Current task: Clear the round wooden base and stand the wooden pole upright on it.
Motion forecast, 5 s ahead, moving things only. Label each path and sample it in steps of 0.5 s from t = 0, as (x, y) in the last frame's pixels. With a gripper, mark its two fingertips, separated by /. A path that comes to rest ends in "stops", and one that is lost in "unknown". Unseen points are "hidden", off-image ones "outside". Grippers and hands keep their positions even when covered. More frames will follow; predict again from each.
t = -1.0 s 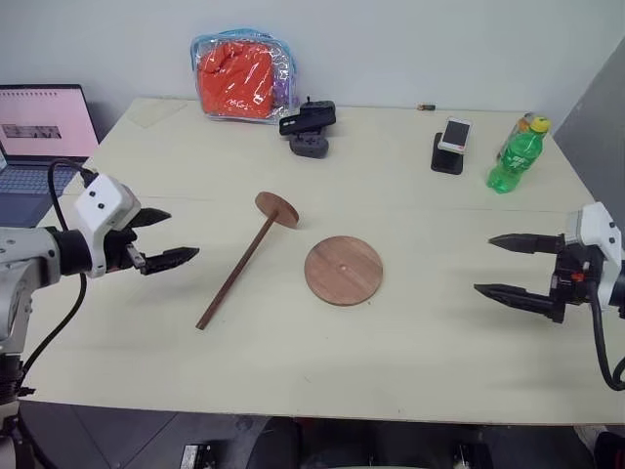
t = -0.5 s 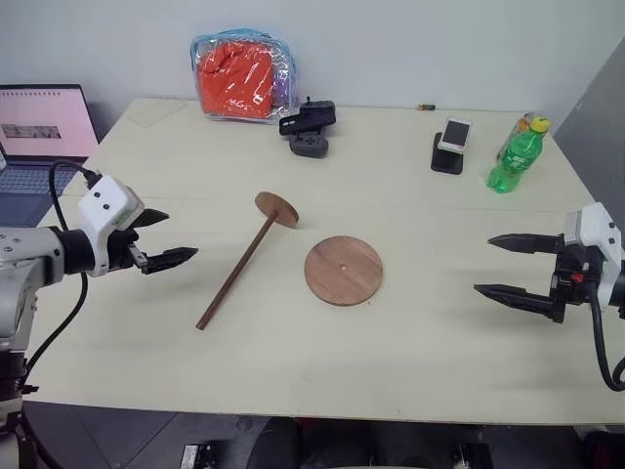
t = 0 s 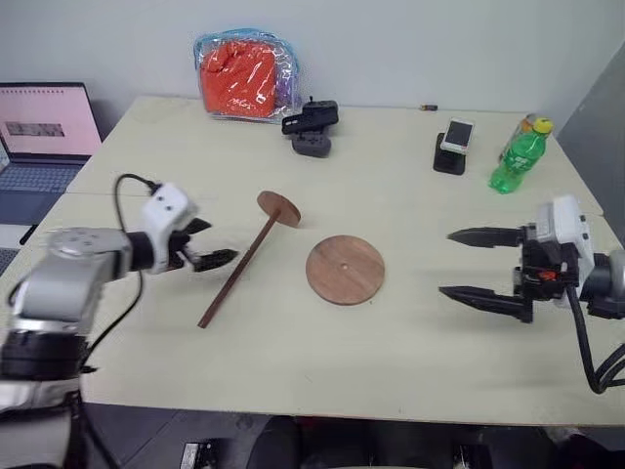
wooden pole with round disc top: (253, 245) (253, 245) (253, 245) (253, 245) (248, 240) (294, 132) (335, 125) (350, 151) (355, 163) stops
left gripper: (212, 225)/(238, 253) (248, 217)/(276, 234) (259, 211)/(280, 234) (255, 221)/(271, 240) (258, 226)/(268, 235) (312, 119)/(314, 125) (350, 129)/(356, 134) (364, 158)/(372, 164) (369, 168)/(376, 173) stops
right gripper: (446, 236)/(437, 288) (410, 239)/(405, 294) (395, 235)/(393, 292) (394, 234)/(392, 291) (398, 233)/(395, 291) (417, 230)/(409, 288) (414, 242)/(395, 296) (413, 254)/(391, 299) (412, 260)/(390, 304) (414, 269)/(393, 313) (416, 269)/(394, 312)

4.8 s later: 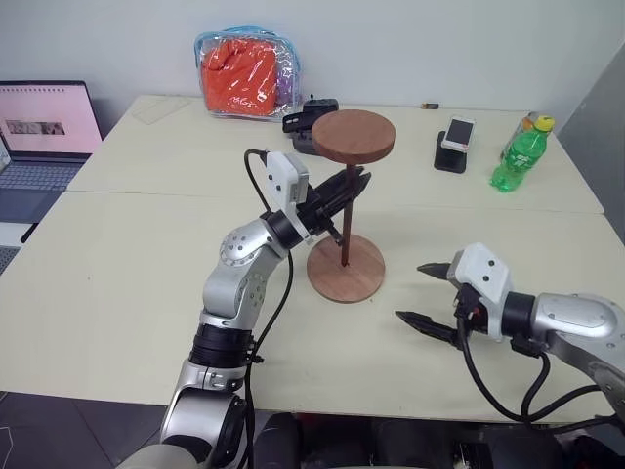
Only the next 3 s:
wooden pole with round disc top: (352, 164) (355, 166) (354, 167) (349, 171) (348, 176) stops
left gripper: (364, 167)/(371, 173) (368, 171)/(375, 176) (366, 172)/(373, 177) (362, 177)/(369, 182) (360, 183)/(368, 187) (350, 203)/(371, 223) (329, 209)/(347, 239)
right gripper: (416, 268)/(394, 312) (415, 270)/(394, 313) (415, 271)/(394, 314) (413, 260)/(389, 301) (411, 253)/(385, 294) (410, 255)/(386, 297) (418, 253)/(394, 297)

